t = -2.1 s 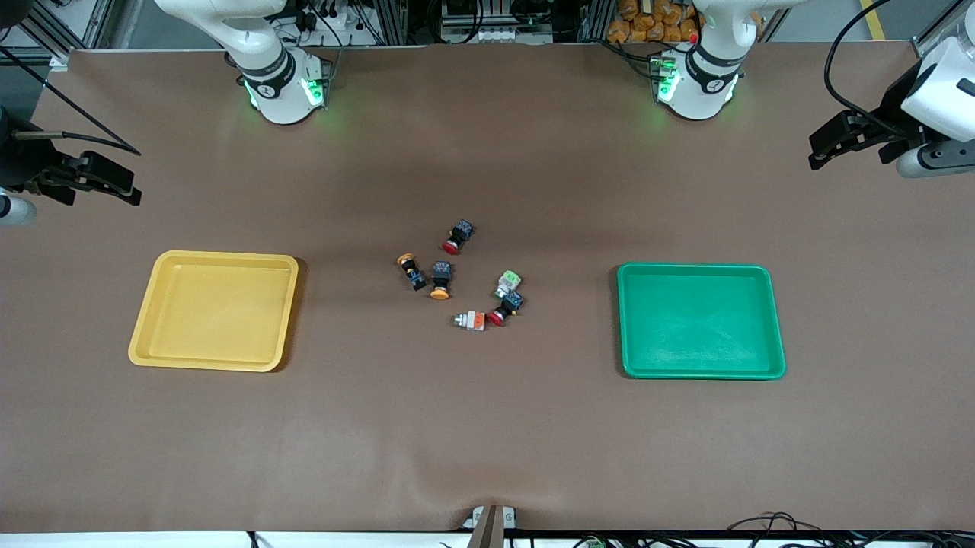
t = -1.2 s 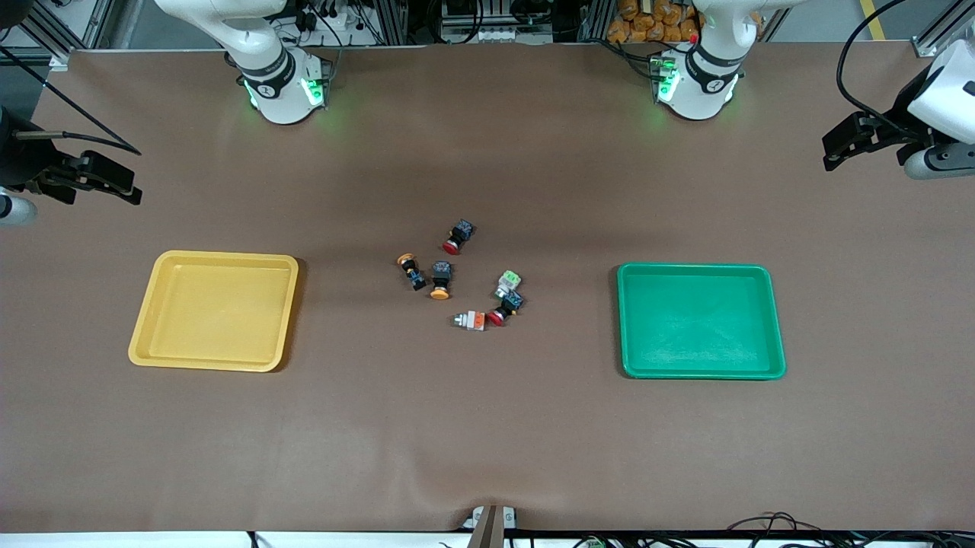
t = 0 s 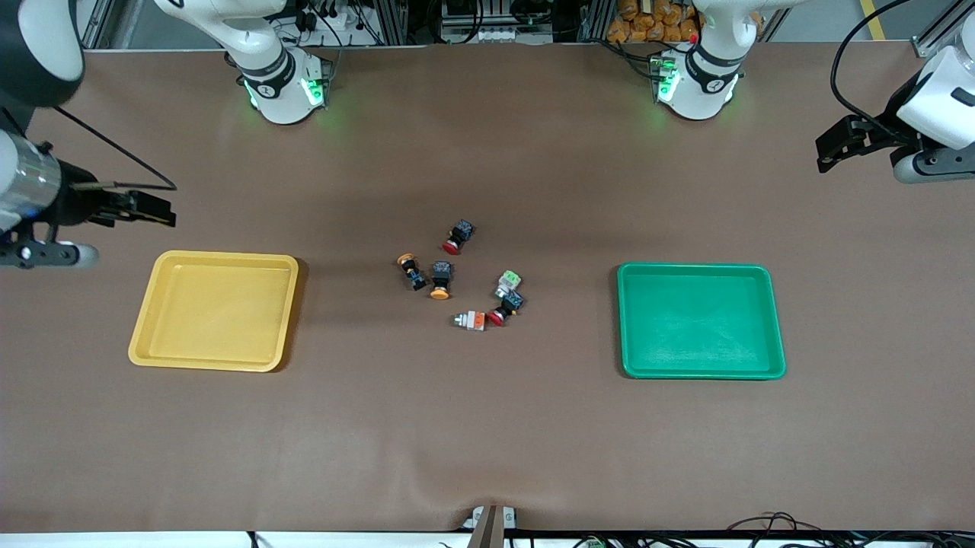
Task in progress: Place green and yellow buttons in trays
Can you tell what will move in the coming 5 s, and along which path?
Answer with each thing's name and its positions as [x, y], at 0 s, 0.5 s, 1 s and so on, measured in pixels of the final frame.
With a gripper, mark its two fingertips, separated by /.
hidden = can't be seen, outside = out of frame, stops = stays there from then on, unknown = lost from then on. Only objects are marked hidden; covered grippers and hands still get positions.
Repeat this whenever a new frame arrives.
small yellow button with black body: [411, 271] [411, 271] [411, 271] [411, 271] [411, 271] [411, 271] [411, 271] [411, 271] [398, 268] [383, 266] [325, 272]
robot's left gripper: [821, 169]/[888, 164] [732, 213]/[791, 205] [587, 261]/[633, 246] [517, 286]/[552, 262] [494, 297]/[525, 272] [488, 293]/[518, 269] [487, 295]/[517, 271] [488, 295]/[517, 273] [492, 294]/[514, 277] [501, 293]/[523, 274] [555, 302]/[578, 279]
robot's right gripper: [117, 221]/[173, 221] [155, 224]/[208, 222] [222, 247]/[270, 243] [266, 254]/[311, 250] [319, 270]/[363, 268] [351, 280]/[391, 277] [376, 266]/[415, 264] [385, 269]/[423, 267] [403, 269]/[421, 268] [387, 267]/[399, 267] [319, 267]/[332, 266]

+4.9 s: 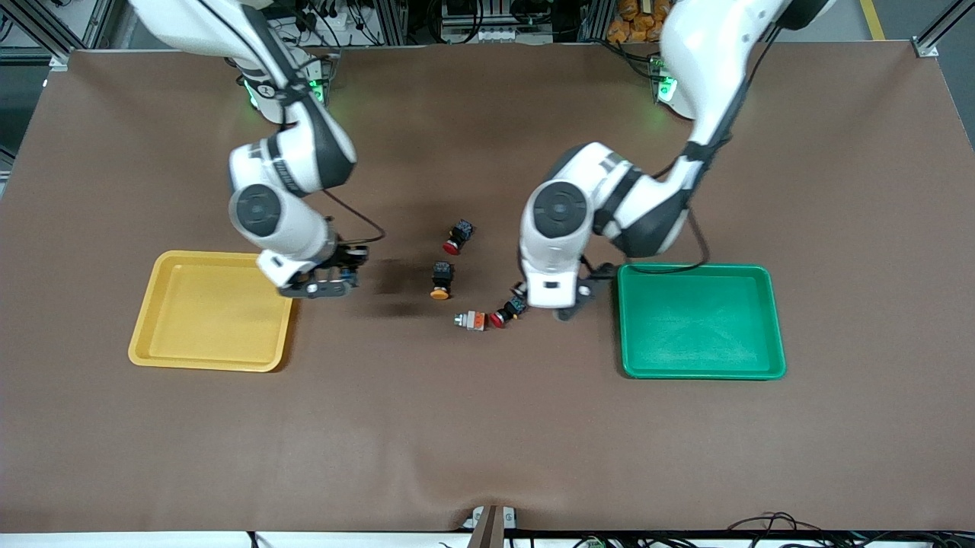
small yellow button with black body: [347, 269] [263, 280] [207, 291] [200, 298] [206, 300] hidden [206, 300] stops
robot's left gripper: [532, 294]/[554, 272] [639, 325]/[662, 303] [682, 328]/[702, 306] [707, 330]/[733, 304] [688, 333]/[719, 303] [583, 332]/[607, 296] [506, 344]/[521, 306] [472, 340]/[481, 301] [470, 347]/[472, 308] stops
robot's right gripper: [340, 264]/[353, 264] [250, 279]/[263, 276] [190, 287]/[202, 282] [174, 301]/[201, 286] [189, 291]/[218, 275] [233, 278]/[270, 271] [284, 268]/[323, 268] [323, 265]/[362, 271] stops

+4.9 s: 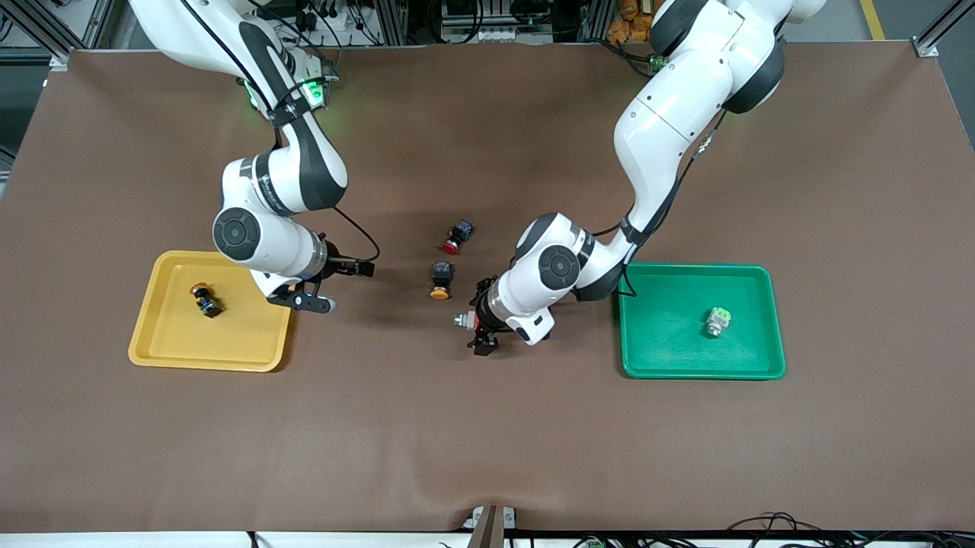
large yellow-orange button with black body: [440, 280] [440, 280] [440, 280] [440, 280] [440, 280] [441, 281] [443, 282] [398, 271] [347, 274] [299, 288] [251, 302]
white and orange button: [471, 320] [471, 320] [469, 320] [481, 322] [551, 331] [637, 323] [684, 321] [679, 317] [676, 318] [678, 323] [681, 328]
robot's left gripper: [472, 346]/[472, 307] [472, 344]/[472, 310] [468, 339]/[468, 322] [478, 333]/[479, 314] [552, 346]/[555, 325] [644, 333]/[652, 314] [686, 337]/[695, 319] [673, 330]/[682, 315] [677, 331]/[686, 317] [676, 334]/[687, 319] [678, 343]/[696, 316]
robot's right gripper: [329, 265]/[368, 271] [329, 265]/[368, 271] [329, 265]/[368, 271] [333, 267]/[371, 273] [370, 276]/[408, 284] [411, 282]/[447, 292] [433, 287]/[452, 293] [397, 279]/[411, 283] [328, 279]/[343, 282] [266, 294]/[281, 294] [223, 303]/[245, 300]

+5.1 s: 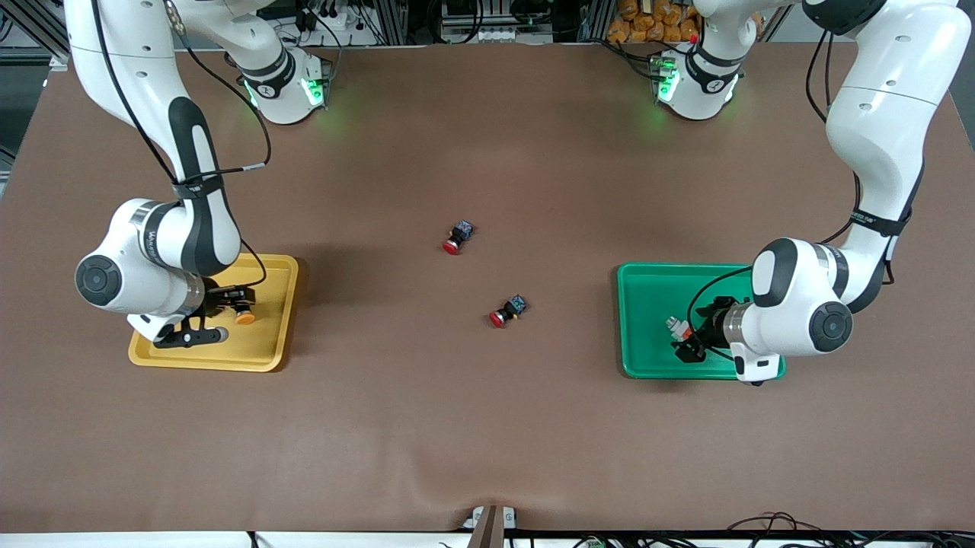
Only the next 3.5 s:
robot's left gripper: [677, 346]/[698, 315] [699, 356]/[723, 324] [779, 350]/[817, 326] [820, 315]/[872, 299] [844, 288]/[906, 278] [834, 234]/[903, 226] [824, 183]/[887, 177] [823, 169]/[888, 163]
robot's right gripper: [223, 303]/[250, 300] [227, 300]/[265, 296] [239, 290]/[275, 286] [208, 242]/[241, 237] [145, 213]/[192, 214] [91, 178]/[144, 183] [73, 164]/[129, 161] [37, 146]/[99, 141]

